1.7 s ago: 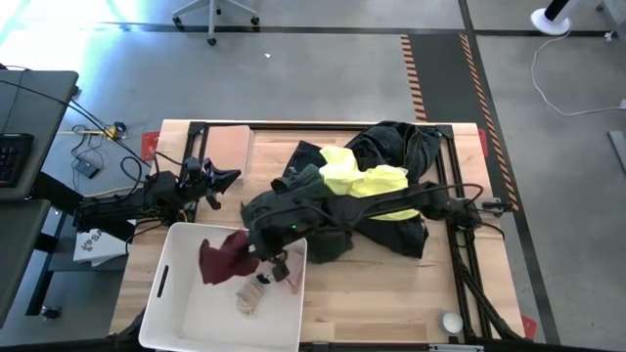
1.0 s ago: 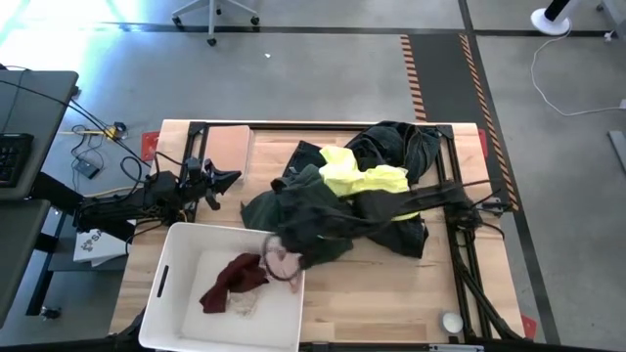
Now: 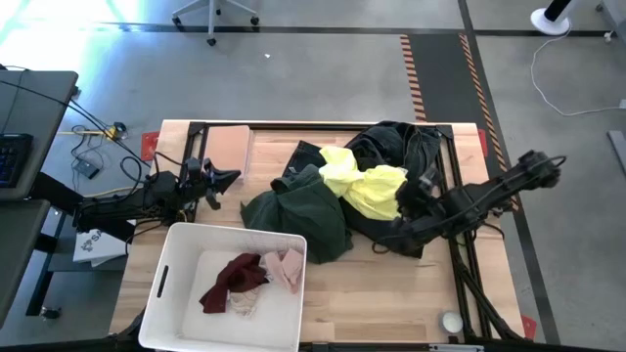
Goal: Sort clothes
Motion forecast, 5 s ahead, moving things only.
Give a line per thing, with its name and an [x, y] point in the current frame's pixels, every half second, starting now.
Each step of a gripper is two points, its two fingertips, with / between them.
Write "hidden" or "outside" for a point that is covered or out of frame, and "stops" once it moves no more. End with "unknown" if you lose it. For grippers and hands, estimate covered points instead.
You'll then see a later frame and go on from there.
dark green garment: [301, 213] [301, 213] [301, 213] [301, 213] [301, 213] [301, 214] [291, 163] [292, 196] [303, 223] [328, 244] [320, 240]
robot's right gripper: [395, 197]/[401, 188] [337, 238]/[338, 228] [307, 197]/[308, 187] [306, 191]/[306, 171] [306, 197]/[304, 176] [306, 185]/[306, 184] [302, 121]/[302, 119] [321, 156]/[321, 154] [364, 275]/[364, 273] [382, 268]/[383, 266] [344, 212]/[345, 210]

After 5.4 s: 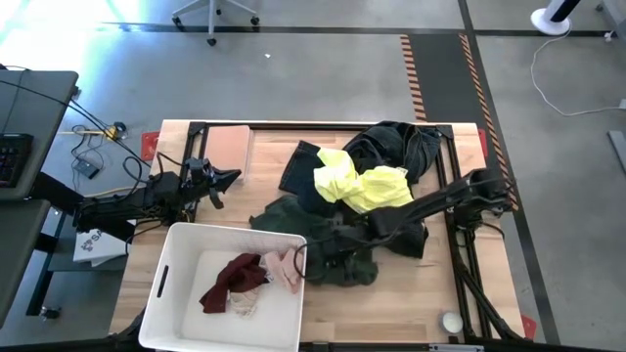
dark green garment: [318, 242] [318, 240] [323, 242] [337, 248] [343, 229] [320, 206] [286, 220] [258, 255] [244, 272] stops
robot's right gripper: [323, 262]/[323, 260] [328, 251]/[327, 237] [333, 252]/[330, 233] [345, 252]/[344, 247] [360, 231]/[360, 226] [332, 176]/[334, 170] [290, 236]/[288, 229] [240, 256]/[237, 247] [244, 260]/[237, 243] [302, 262]/[295, 244] [343, 228]/[345, 211]

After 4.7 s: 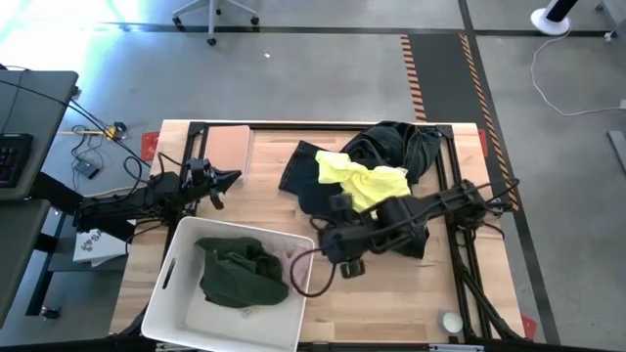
yellow garment: [367, 187] [367, 187] [367, 187] [367, 188] [363, 189] [350, 191] [356, 194] [362, 197] [368, 200] [365, 200] [360, 194]
dark navy garment: [383, 221] [383, 221] [383, 221] [383, 221] [379, 220] [369, 215] [371, 214] [374, 213] [377, 212] [374, 213] [366, 209]
robot's right gripper: [329, 246]/[326, 228] [364, 215]/[368, 199] [398, 195]/[409, 185] [379, 195]/[388, 179] [375, 213]/[378, 199] [359, 195]/[360, 192] [348, 139]/[349, 135] [372, 178]/[373, 175] [368, 200]/[372, 192] [358, 192]/[361, 183] [348, 169]/[348, 169]

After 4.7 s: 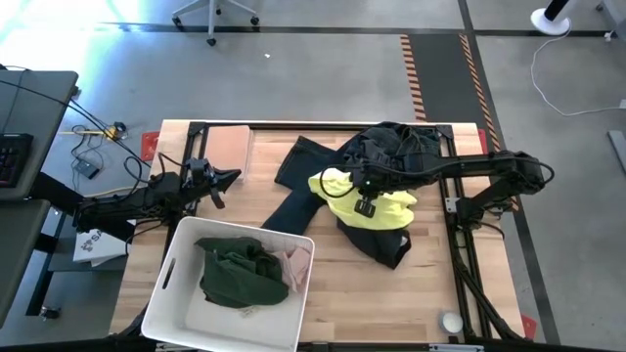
yellow garment: [364, 199] [358, 190] [351, 181] [345, 171] [342, 175] [339, 178] [338, 182] [341, 181] [305, 153] [237, 166] [154, 201]
dark navy garment: [374, 213] [361, 206] [348, 198] [335, 191] [334, 193] stops
robot's left gripper: [240, 171]/[241, 171] [240, 171]/[240, 171] [240, 170]/[240, 170] [229, 161]/[229, 161] [266, 160]/[266, 163] [310, 152]/[307, 178] [358, 166]/[353, 190] [363, 164]/[363, 167] [306, 115]/[306, 118] [241, 120]/[240, 124] [159, 189]/[154, 193]
robot's right gripper: [357, 187]/[357, 186] [352, 126]/[353, 126] [367, 71]/[367, 71] [343, 84]/[343, 84] [319, 106]/[319, 106] [313, 117]/[313, 117] [312, 110]/[312, 110] [309, 143]/[309, 142] [338, 185]/[336, 177] [349, 214]/[345, 201] [356, 230]/[353, 217]

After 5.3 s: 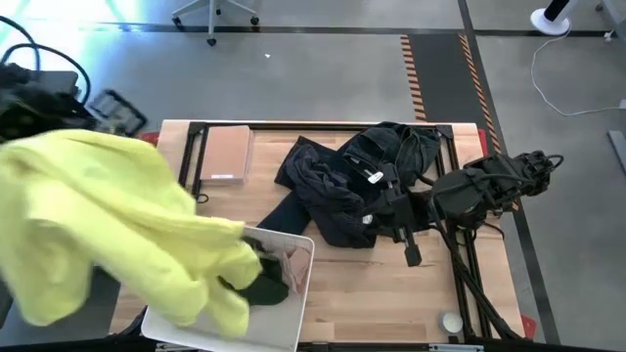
yellow garment: [110, 223] [213, 240] [224, 275] [226, 284] [235, 271] [240, 271] [246, 276] [247, 282] stops
robot's left gripper: [75, 190]/[70, 195] [236, 216]/[235, 219] [237, 289]/[234, 292] [253, 272]/[251, 275] [238, 264]/[238, 268] [235, 267]/[232, 279] [237, 197]/[239, 212] [234, 191]/[236, 204] [218, 193]/[220, 205] [213, 176]/[217, 187] [216, 177]/[221, 188]
robot's right gripper: [357, 231]/[354, 219] [357, 231]/[354, 219] [353, 235]/[350, 222] [350, 245]/[347, 233] [353, 250]/[349, 238] [352, 249]/[349, 236] [354, 249]/[351, 237] [352, 246]/[349, 235] [353, 220]/[353, 212] [336, 205]/[338, 192] [335, 217]/[336, 197]

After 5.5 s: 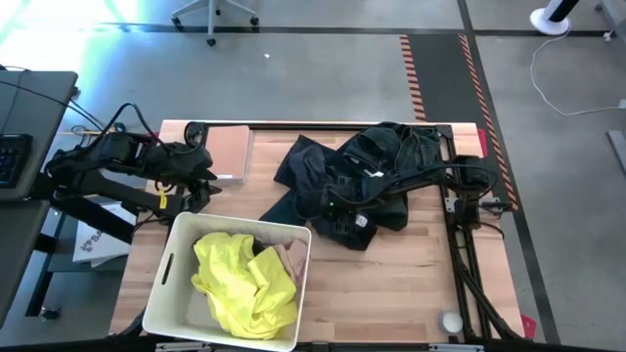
dark navy garment: [332, 199] [327, 175] [290, 181] [253, 266] [235, 267] [233, 272] [236, 278] [237, 279] [239, 280] stops
robot's left gripper: [216, 177]/[221, 189] [217, 176]/[222, 187] [218, 175]/[223, 186] [212, 160]/[219, 171] [212, 159]/[218, 169] [236, 170]/[235, 184] [256, 213]/[253, 229] [248, 252]/[247, 266] [246, 264]/[247, 277] [254, 245]/[251, 259] [256, 215]/[257, 230]
robot's right gripper: [336, 216]/[337, 206] [348, 180]/[349, 177] [308, 167]/[308, 163] [261, 242]/[259, 238] [239, 259]/[236, 252] [256, 256]/[252, 246] [289, 252]/[287, 241] [339, 220]/[343, 210] [345, 237]/[348, 226] [358, 227]/[360, 216] [394, 175]/[398, 166]

